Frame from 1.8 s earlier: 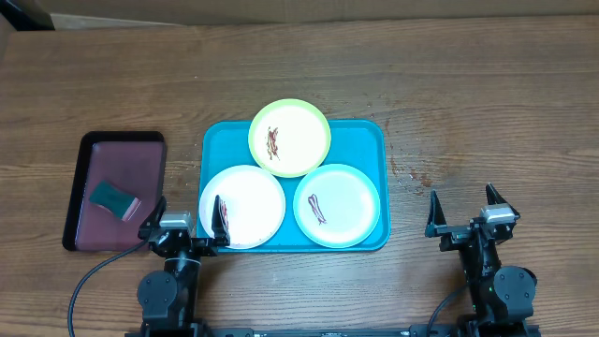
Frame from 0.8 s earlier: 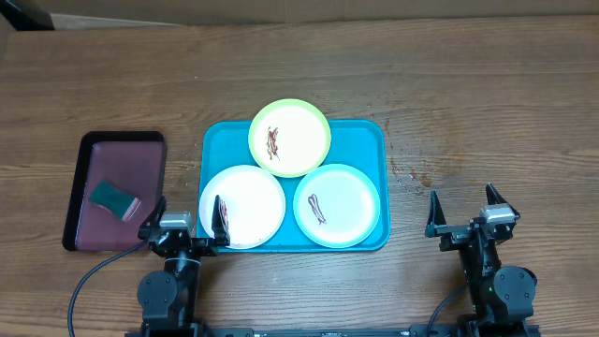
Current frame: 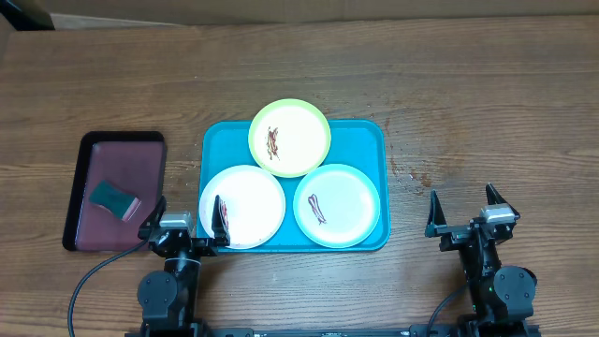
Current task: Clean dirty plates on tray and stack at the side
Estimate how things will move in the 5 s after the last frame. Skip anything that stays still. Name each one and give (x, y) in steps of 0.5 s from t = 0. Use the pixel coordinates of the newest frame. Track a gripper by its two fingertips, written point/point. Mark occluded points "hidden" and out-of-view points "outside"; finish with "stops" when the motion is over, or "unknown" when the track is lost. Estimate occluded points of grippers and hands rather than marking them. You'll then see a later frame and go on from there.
robot's left gripper: (165, 198)/(215, 197) (207, 196)/(247, 206) (199, 183)/(235, 208) (110, 158)/(169, 139) (68, 188)/(105, 148) (92, 223)/(122, 185) (104, 221)/(131, 186) (114, 211)/(127, 194) (114, 209)/(127, 194) (97, 215)/(124, 182) (103, 212)/(116, 197)

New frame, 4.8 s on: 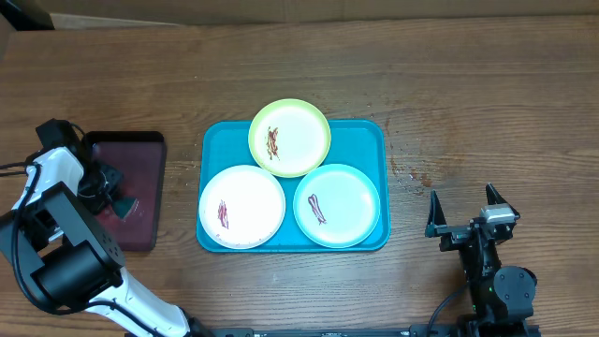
green and pink sponge: (119, 203) hidden hidden (120, 203) (118, 201) (108, 193) (75, 148) (130, 199) (126, 181) (95, 165) (114, 196)
robot's left gripper: (109, 200)/(109, 200) (107, 229)/(135, 194) (131, 216)/(134, 212) (110, 222)/(137, 187) (117, 204)/(120, 200) (105, 195)/(106, 194) (62, 134)/(63, 133) (121, 196)/(122, 195) (98, 147)/(99, 146) (94, 165)/(94, 165) (111, 194)/(112, 193)

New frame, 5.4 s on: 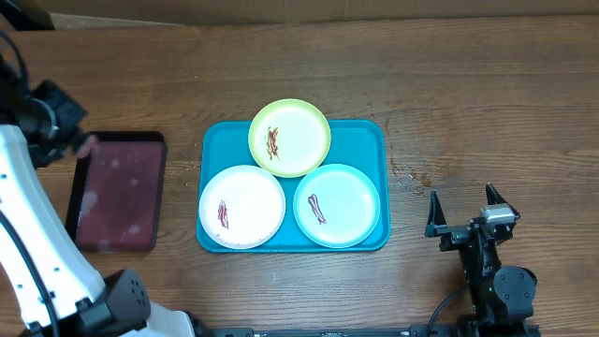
green and pink sponge: (80, 142) (228, 185) (256, 203) stops
robot's left gripper: (82, 132)/(83, 132) (251, 181)/(252, 180) (245, 206)/(267, 201) (213, 181)/(258, 167) (116, 187)/(162, 151) (132, 207)/(174, 171) (133, 208)/(174, 172) (133, 210)/(175, 173) (133, 211)/(175, 174) (133, 210)/(175, 173) (142, 206)/(185, 172)
robot's right gripper: (434, 192)/(486, 186) (434, 192)/(486, 186) (434, 192)/(486, 186) (434, 192)/(486, 186) (433, 191)/(485, 185) (397, 245)/(431, 195) (396, 149)/(427, 133) (298, 161)/(322, 160) (279, 177)/(296, 176) (277, 184)/(292, 182) (284, 192)/(291, 191)

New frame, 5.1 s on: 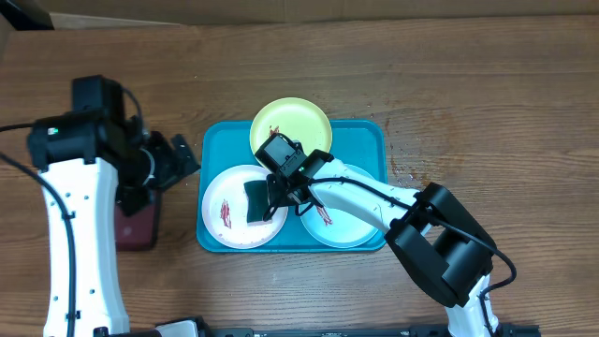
green and pink sponge: (257, 202) (257, 202) (256, 202) (255, 202) (255, 202) (255, 203) (244, 205) (222, 208) (199, 211) (204, 209) (223, 211)
robot's left gripper: (157, 198)/(200, 170) (204, 203)/(239, 185) (224, 207)/(248, 196) (235, 200)/(258, 192) (243, 198)/(264, 192) (242, 203)/(262, 197) (249, 203)/(256, 201) (233, 204)/(234, 204) (188, 212)/(189, 212) (221, 186)/(221, 186) (233, 202)/(233, 202)
robot's right gripper: (285, 193)/(288, 192) (285, 193)/(287, 193) (282, 194)/(283, 193) (281, 193)/(282, 193) (281, 193)/(282, 193) (281, 193)/(282, 193) (281, 193)/(282, 193) (277, 194)/(278, 193) (275, 195)/(275, 195) (277, 192)/(277, 192) (290, 185)/(290, 185)

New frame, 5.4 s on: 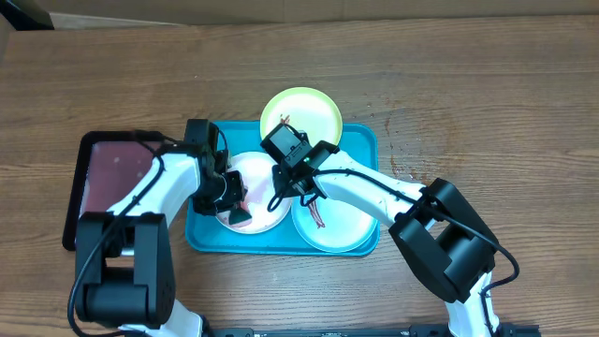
green and pink sponge: (238, 213) (224, 194) (221, 184) (242, 207) (199, 213) (160, 179) (142, 180) (129, 189) (122, 195) stops
white plate: (251, 193) (248, 193) (246, 194) (244, 196) (236, 198) (230, 187) (232, 169) (238, 151) (253, 130) (332, 113) (426, 115)
robot's left gripper: (236, 205)/(237, 205) (203, 209)/(203, 209) (222, 170)/(223, 170) (244, 201)/(244, 201) (183, 209)/(184, 209) (158, 160)/(158, 160) (107, 188)/(107, 188) stops
robot's right gripper: (293, 183)/(293, 183) (286, 186)/(286, 186) (289, 183)/(289, 183) (288, 185)/(288, 185) (282, 189)/(282, 189) (276, 174)/(276, 174) (283, 132)/(283, 132) (259, 131)/(259, 131) (279, 132)/(279, 132) (409, 108)/(409, 108) (472, 139)/(472, 139)

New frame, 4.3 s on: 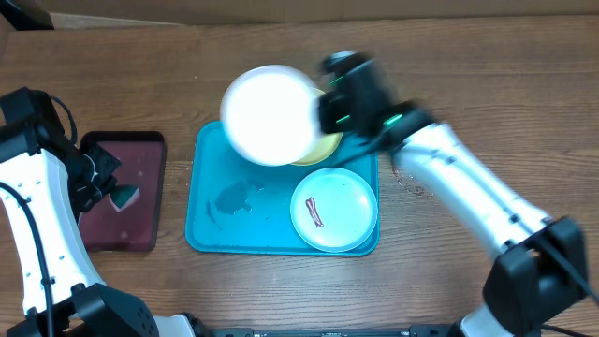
green and pink sponge: (123, 197) (121, 194) (121, 193) (121, 192) (122, 191) (123, 190) (124, 190) (124, 190) (133, 187) (163, 186) (197, 186)
white plate: (271, 115) (424, 110) (428, 123) (432, 133) stops
yellow plate: (302, 125) (302, 125) (302, 125) (302, 125) (302, 125) (289, 139) (264, 162) (261, 162) (261, 162) (257, 167) (252, 173)
robot's left gripper: (111, 188)/(112, 188) (110, 186)/(110, 186) (110, 185)/(110, 185) (109, 183)/(109, 183) (111, 182)/(111, 182) (111, 182)/(111, 181) (113, 182)/(113, 182) (113, 182)/(113, 182) (122, 178)/(122, 178) (150, 169)/(150, 169) (199, 177)/(199, 177)
robot's right gripper: (327, 106)/(327, 106) (465, 132)/(465, 132) (448, 135)/(467, 146) (340, 127)/(370, 129) (326, 122)/(358, 126) (336, 131)/(342, 131) (295, 169)/(308, 168) (288, 148)/(304, 144) (290, 153)/(302, 147) (293, 149)/(296, 148) (296, 159)/(296, 159)

